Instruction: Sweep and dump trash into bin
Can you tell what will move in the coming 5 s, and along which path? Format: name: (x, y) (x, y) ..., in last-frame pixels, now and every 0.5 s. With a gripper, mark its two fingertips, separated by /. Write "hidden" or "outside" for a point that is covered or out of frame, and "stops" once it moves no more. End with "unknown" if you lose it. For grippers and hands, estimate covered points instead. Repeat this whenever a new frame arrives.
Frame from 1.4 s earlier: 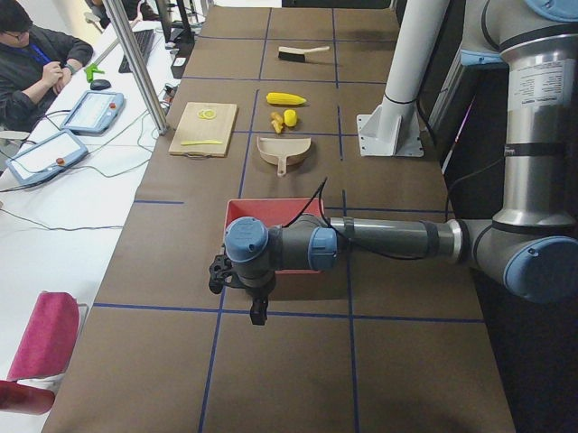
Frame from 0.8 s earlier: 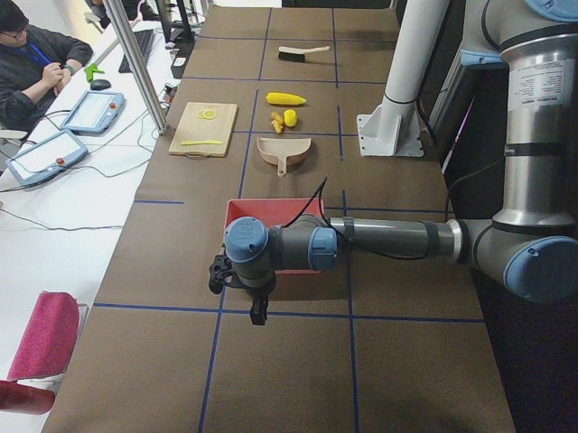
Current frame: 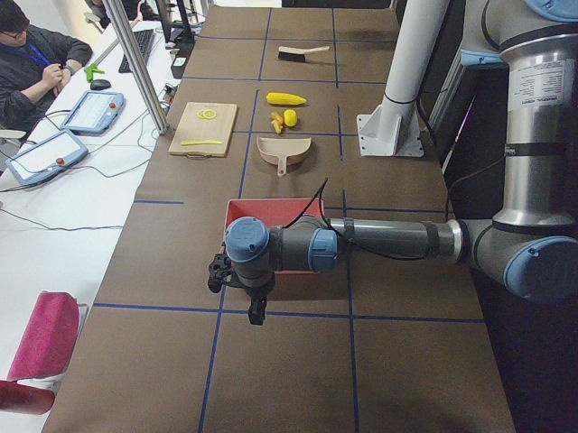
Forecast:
robot's left gripper: (262, 317)/(267, 284) (250, 310)/(258, 278) (233, 265)/(250, 240) (229, 216)/(251, 197) (226, 190)/(250, 177) (249, 159)/(271, 147) (266, 152)/(290, 145) (259, 152)/(283, 150) stops
robot's right gripper: (297, 5)/outside (296, 5)/outside (295, 4)/outside (293, 3)/outside (292, 4)/outside (291, 9)/(290, 3) (288, 12)/(289, 6) (288, 17)/(291, 11) (298, 33)/(302, 26) (309, 47)/(312, 39) (313, 57)/(317, 50)

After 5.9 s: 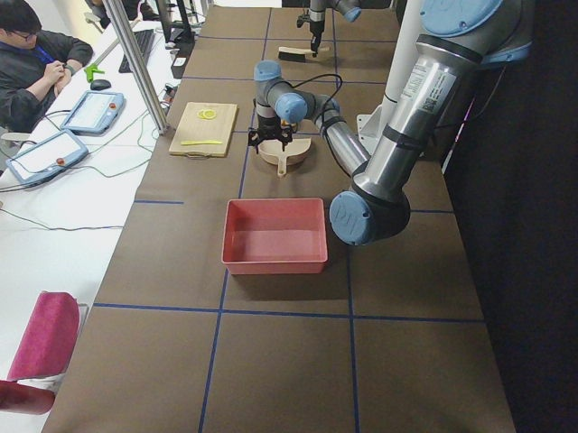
hand brush with black bristles: (299, 53) (298, 53) (298, 52) (296, 52) (294, 52) (293, 52) (292, 53) (291, 55) (291, 64) (293, 73) (296, 81)
robot's left gripper: (259, 153)/(282, 151) (259, 153)/(283, 151) (268, 155)/(291, 152) (271, 160)/(293, 158) (272, 166)/(294, 165) (269, 167)/(290, 166) (271, 169)/(283, 169) (270, 169)/(278, 169) (269, 165)/(277, 166) (273, 162)/(281, 162) (276, 160)/(284, 160)
robot's right gripper: (316, 57)/(318, 53) (316, 56)/(317, 54) (315, 56)/(316, 54) (315, 55)/(316, 53) (312, 56)/(313, 54) (311, 57)/(312, 54) (310, 57)/(311, 55) (309, 60)/(310, 57) (310, 68)/(311, 65) (313, 74)/(314, 71) (313, 82)/(314, 79)

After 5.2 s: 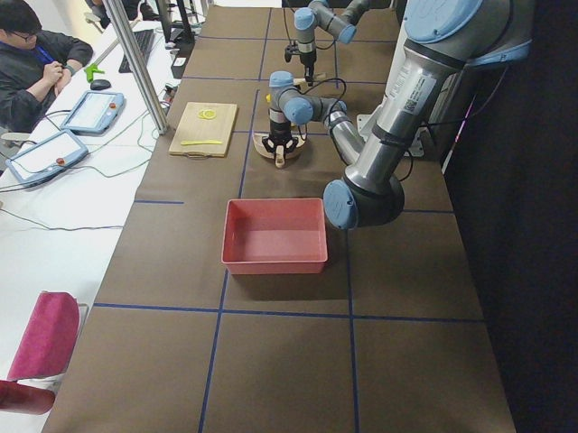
beige dustpan: (279, 147) (281, 146) (281, 146) (281, 146) (281, 146) (282, 144) (283, 142) (283, 140) (277, 131) (271, 122) (263, 116)
hand brush with black bristles: (297, 84) (295, 94) (293, 104) (293, 111) (293, 115) (290, 115) (287, 114) (284, 113) (281, 92) (277, 70) (275, 50)
yellow corn cob: (285, 98) (285, 105) (284, 115) (285, 124) (286, 129) (286, 130) (286, 131) (286, 132) (280, 123) (273, 115) (265, 108)
robot's left gripper: (276, 160)/(284, 160) (278, 160)/(286, 160) (278, 160)/(286, 160) (278, 160)/(286, 160) (278, 160)/(286, 160) (280, 159)/(287, 159) (283, 156)/(291, 155) (283, 156)/(291, 156) (287, 150)/(294, 149) (286, 141)/(294, 139) (279, 134)/(287, 131)
robot's right gripper: (312, 86)/(313, 83) (310, 98)/(311, 95) (310, 109)/(310, 105) (310, 115)/(310, 112) (313, 121)/(313, 117) (316, 123)/(315, 119) (315, 123)/(315, 120) (308, 113)/(308, 110) (302, 97)/(302, 94) (295, 77)/(296, 74) (297, 52)/(298, 49)

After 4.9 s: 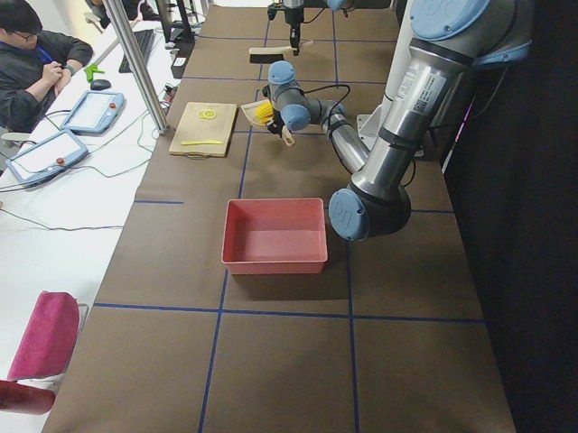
beige dustpan: (266, 115) (253, 117) (241, 137) (234, 162) (245, 200) (246, 223) (247, 246) (261, 248) (272, 248) (274, 245) (270, 238)
hand brush with black bristles: (275, 53) (275, 40) (276, 34) (278, 30) (282, 31) (283, 31) (283, 32) (284, 32) (285, 32) (287, 33) (289, 37)
yellow corn cob: (268, 108) (252, 108) (238, 129) (229, 156) (238, 194) (241, 213) (245, 233) (250, 229) (251, 230) (247, 236) (247, 236)
yellow lemon-shaped toy: hidden hidden hidden (250, 151) (263, 189) (264, 209) (265, 230) (271, 227) stops
tan ginger root: hidden (256, 120) (247, 141) (242, 169) (253, 207) (254, 227) (255, 247) hidden hidden (300, 248) (300, 248)
robot's left gripper: (281, 136)/(289, 133) (274, 135)/(282, 131) (266, 150)/(275, 146) (266, 187)/(274, 180) (279, 226)/(288, 219) (277, 253)/(287, 247) (276, 268)/(286, 264) (290, 258)/(301, 255) (300, 256)/(311, 254) (299, 249)/(310, 247) (292, 241)/(303, 239)
robot's right gripper: (297, 56)/(298, 53) (297, 42)/(298, 40) (298, 36)/(299, 33) (300, 31)/(300, 27) (304, 31)/(304, 28) (305, 31)/(305, 28) (306, 31)/(305, 28) (306, 30)/(305, 28) (305, 30)/(305, 27) (309, 31)/(309, 28) (313, 37)/(313, 35)

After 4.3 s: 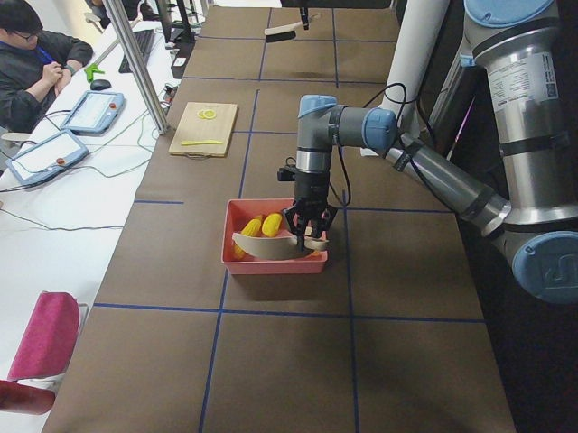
beige dustpan: (275, 247) (272, 241) (268, 234) (267, 223) (269, 206) (271, 189) (270, 172) (270, 155) (271, 146) (276, 147) (281, 147)
hand brush with black bristles: (286, 32) (288, 36) (291, 40) (293, 44) (295, 46) stops
robot's left gripper: (301, 251)/(312, 250) (294, 243)/(306, 242) (289, 237)/(301, 236) (289, 237)/(300, 236) (292, 226)/(303, 224) (292, 203)/(303, 202) (284, 190)/(295, 188) (267, 171)/(278, 170) (273, 155)/(283, 156) (275, 159)/(284, 159) (280, 162)/(289, 162)
robot's right gripper: (308, 30)/(308, 27) (313, 35)/(313, 32) (311, 43)/(311, 41) (312, 44)/(312, 42) (315, 46)/(315, 44) (316, 49)/(316, 47) (316, 50)/(316, 47) (312, 47)/(312, 40) (301, 37)/(302, 30) stops

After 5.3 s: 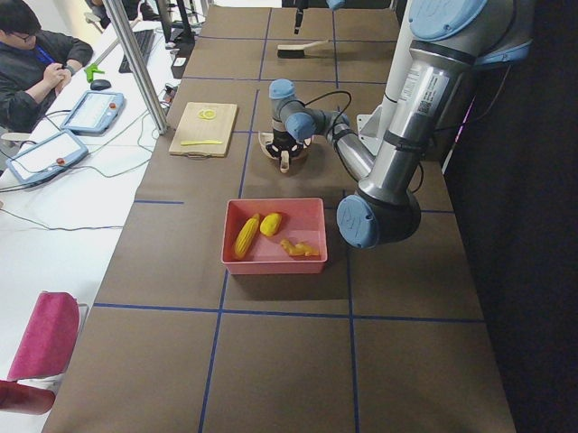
robot's left gripper: (282, 163)/(290, 163) (285, 163)/(293, 163) (283, 162)/(295, 162) (277, 160)/(299, 161) (277, 154)/(299, 154) (272, 140)/(294, 136) (262, 146)/(281, 135) (251, 165)/(269, 154) (238, 205)/(253, 188) (233, 267)/(240, 241) (235, 290)/(240, 262)
robot's right gripper: (297, 34)/(297, 28) (297, 34)/(297, 29) (296, 34)/(296, 29) (294, 34)/(296, 29) (294, 34)/(296, 29) (294, 34)/(295, 29) (294, 34)/(295, 29) (293, 34)/(294, 29) (290, 34)/(292, 29) (288, 33)/(290, 28) (285, 27)/(287, 21)

